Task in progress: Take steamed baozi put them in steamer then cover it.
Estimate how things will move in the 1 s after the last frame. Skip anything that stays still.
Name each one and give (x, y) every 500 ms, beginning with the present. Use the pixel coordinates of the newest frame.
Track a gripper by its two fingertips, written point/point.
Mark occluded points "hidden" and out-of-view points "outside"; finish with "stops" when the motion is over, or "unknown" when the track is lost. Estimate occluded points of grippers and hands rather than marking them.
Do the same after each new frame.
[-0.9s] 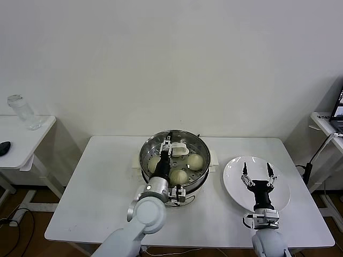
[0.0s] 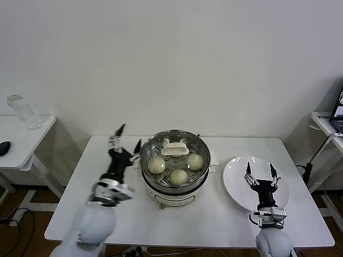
robot's left gripper: (126, 124)/(143, 140) (89, 142)/(113, 150) (80, 154)/(105, 159)
robot's right gripper: (273, 165)/(250, 163) (269, 170)/(248, 166) (267, 171)/(245, 168)

